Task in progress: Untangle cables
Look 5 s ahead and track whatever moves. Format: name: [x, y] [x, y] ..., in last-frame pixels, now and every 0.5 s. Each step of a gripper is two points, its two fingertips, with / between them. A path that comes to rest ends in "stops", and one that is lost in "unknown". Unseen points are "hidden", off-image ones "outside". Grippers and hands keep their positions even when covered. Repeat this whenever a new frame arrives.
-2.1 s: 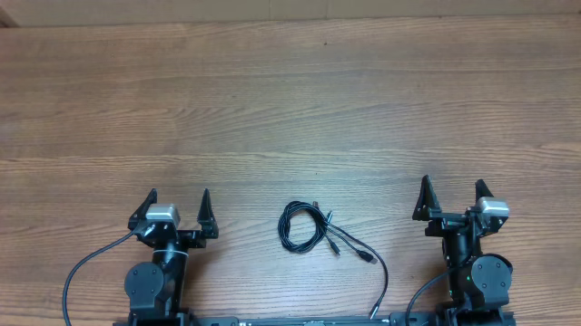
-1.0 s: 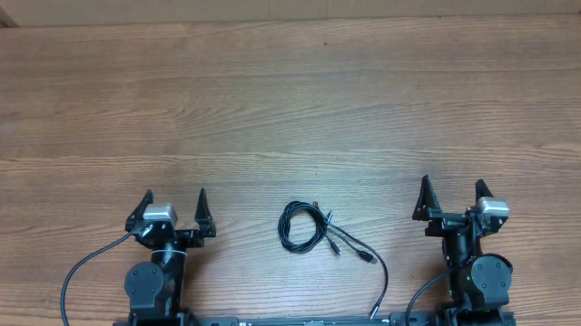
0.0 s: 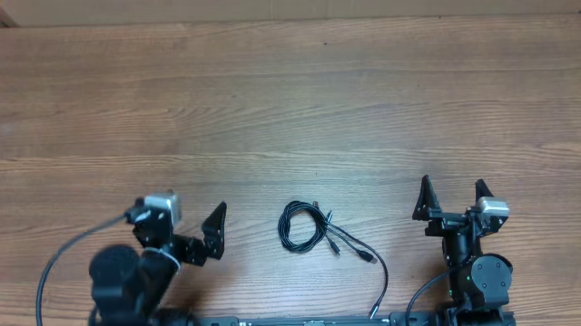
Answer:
tangled black cable bundle: [313, 233] [313, 233] [313, 233] [312, 229] [308, 177] [295, 166] [295, 167] [295, 171] [294, 175] [293, 176] [297, 181]
robot's left gripper: [175, 195]/[223, 204] [242, 174]/[281, 193] [274, 197]/[308, 218] [284, 202]/[303, 213] [268, 151]/[270, 151] [248, 164]/[287, 160] [267, 139]/[286, 166] [275, 158]/[275, 158] [266, 181]/[269, 180] [256, 175]/[289, 184] [271, 186]/[272, 186]

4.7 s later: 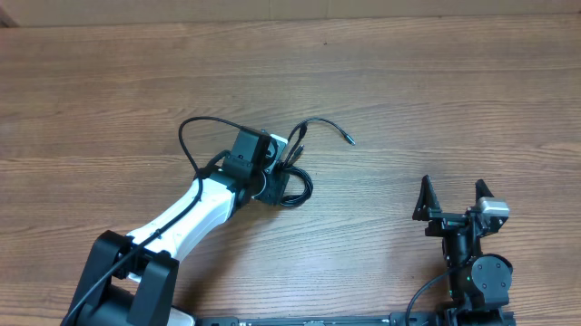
tangled black cable bundle: [293, 176] [300, 185] [293, 142] [300, 147] [307, 152] [314, 158] [315, 158] [316, 156] [320, 153] [322, 160] [307, 186]
robot's left gripper: [261, 174]/[284, 184] [272, 185]/[272, 185] [272, 158]/[272, 158] [288, 165]/[288, 165] [308, 175]/[308, 175] [311, 183]/[311, 183] [313, 185]/[313, 185] [314, 183]/[314, 182] [318, 178]/[318, 178] [317, 179]/[317, 178] [287, 161]/[287, 161]
robot's right gripper: [428, 179]/[476, 182] [428, 179]/[476, 182] [395, 193]/[413, 189] [366, 201]/[378, 205] [329, 184]/[342, 178] [323, 174]/[334, 170] [320, 179]/[330, 173] [320, 181]/[326, 178] [322, 180]/[328, 177] [327, 179]/[327, 179] [315, 217]/[315, 217]

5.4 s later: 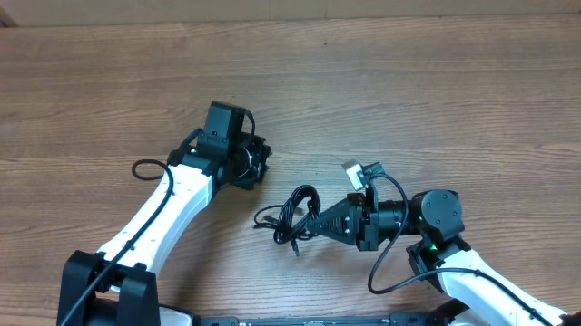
tangled black cable bundle: [293, 216] [314, 180] [318, 167] [321, 174] [327, 187] [327, 188] [328, 188] [341, 185] [345, 177] [348, 167] [358, 163]
robot's left gripper: [267, 166]/[270, 153] [274, 175]/[295, 142] [303, 196]/[315, 155] [298, 168]/[301, 152] [283, 170]/[294, 145] [307, 199]/[315, 181] [318, 203]/[326, 178] [326, 191]/[326, 190] [326, 164]/[326, 164] [331, 154]/[331, 153] [344, 146]/[344, 146]
robot's right gripper: [309, 221]/[309, 221] [333, 161]/[333, 161] [331, 159]/[331, 159] [326, 184]/[326, 184] [327, 201]/[327, 201] [328, 200]/[328, 200] [328, 200]/[328, 200] [329, 199]/[329, 200] [329, 202]/[331, 203] [334, 181]/[339, 189] [340, 174]/[342, 187]

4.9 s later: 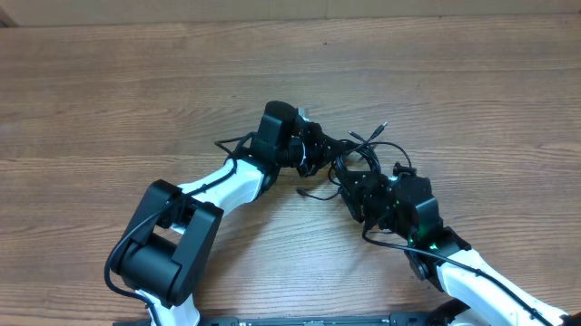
tangled black cable bundle: [358, 163] [359, 161] [352, 164] [334, 146] [300, 107] [306, 128] [312, 149] [312, 147] [312, 146] [312, 146] [305, 151]
robot's left gripper: [344, 147]/[344, 147] [348, 144]/[348, 144] [356, 140]/[356, 140] [326, 97]/[326, 97] [309, 92]/[309, 92] [278, 163]/[304, 139] [325, 115]/[347, 109] [282, 140]/[315, 129] [279, 126]/[302, 122] [284, 137]/[298, 135] [284, 145]/[285, 145]
robot's right gripper: [338, 175]/[341, 187] [347, 177]/[348, 183] [353, 196]/[353, 196] [352, 193]/[353, 193] [333, 177]/[349, 190] [334, 176]/[353, 189] [336, 174]/[356, 188] [340, 179]/[362, 193] [343, 177]/[366, 191] [344, 181]/[367, 195] [330, 189]/[358, 200]

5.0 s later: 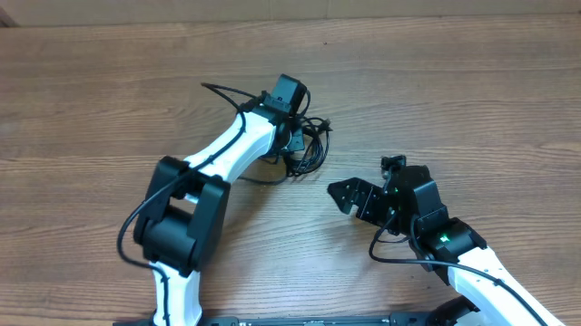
tangled black cable bundle: [305, 151] [308, 144] [316, 153] [324, 161] [333, 171] stops
robot's left gripper: [284, 145]/[285, 145] [280, 141]/[281, 140] [299, 150]/[299, 150] [300, 150]/[301, 150] [287, 136]/[287, 136] [246, 142]/[246, 142] [221, 154]/[221, 154] [191, 175]/[191, 175] [183, 185]/[184, 185] [165, 198]/[165, 197] [160, 201]/[161, 200]
robot's right gripper: [330, 189]/[358, 200] [316, 173]/[335, 185] [316, 167]/[323, 174] [323, 174]/[323, 174] [337, 189]/[339, 190] [325, 179]/[354, 196] stops

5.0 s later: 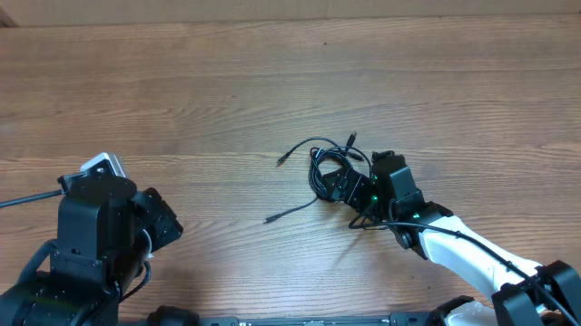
robot's left gripper: [160, 201]/[161, 200] [160, 186]/[160, 186] [222, 143]/[222, 143] [265, 132]/[273, 130] [281, 140]/[300, 137] [270, 142]/[315, 135] [270, 142]/[315, 135] [273, 139]/[314, 134] [300, 136]/[328, 142] [310, 167]/[322, 169] [312, 161]/[330, 162]
robot's right gripper: [326, 180]/[354, 197] [326, 180]/[354, 197] [329, 170]/[357, 187] [357, 155]/[385, 170] [365, 148]/[396, 159] [367, 141]/[398, 151] [368, 139]/[400, 150] [368, 141]/[400, 152] [378, 137]/[409, 152] [397, 142]/[428, 162] [394, 152]/[425, 173]

